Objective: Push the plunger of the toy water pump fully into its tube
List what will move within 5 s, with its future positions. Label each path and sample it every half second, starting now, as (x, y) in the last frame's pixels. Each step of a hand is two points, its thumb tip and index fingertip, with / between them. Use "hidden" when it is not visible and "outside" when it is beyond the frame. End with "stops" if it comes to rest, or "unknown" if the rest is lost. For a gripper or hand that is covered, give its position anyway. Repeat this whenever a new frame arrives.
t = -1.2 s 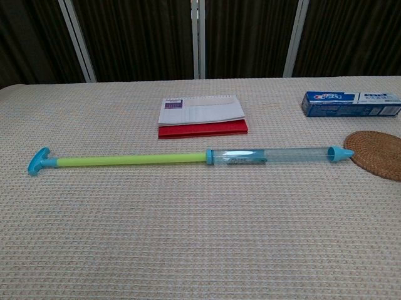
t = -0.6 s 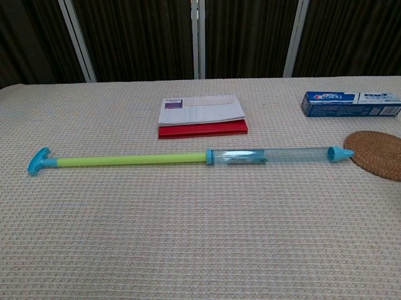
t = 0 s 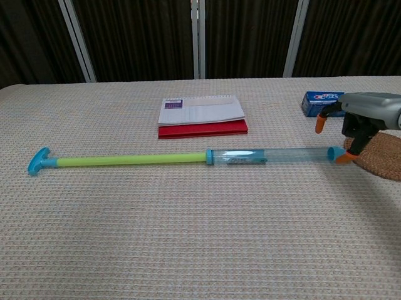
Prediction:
green and blue toy water pump: (191, 157) (191, 157) (191, 157) (190, 156) (191, 156) (191, 156) (192, 157) (196, 153) (203, 148) (213, 149) (214, 155)
left robot hand: outside outside outside outside (36, 155)/(48, 140) (41, 166)/(51, 153) (50, 168)/(57, 157) (67, 162)/(73, 151) (90, 156)/(95, 145) (119, 157)/(123, 146) (125, 164)/(134, 133)
right robot hand: (336, 161)/(318, 132) (312, 161)/(304, 142) (304, 163)/(300, 148) (303, 161)/(301, 149) (304, 162)/(301, 150) (303, 161)/(301, 149) (305, 161)/(303, 149) (294, 157)/(293, 145) (282, 155)/(280, 141) (272, 157)/(270, 142) (276, 159)/(266, 128)

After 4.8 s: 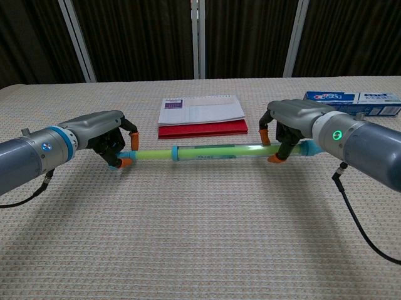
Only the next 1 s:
green and blue toy water pump: (217, 152) (209, 161) (209, 161)
left robot hand: (130, 161)/(135, 149) (117, 167)/(133, 109) outside
right robot hand: (269, 159)/(267, 145) (286, 158)/(264, 103) (385, 48)/(400, 16)

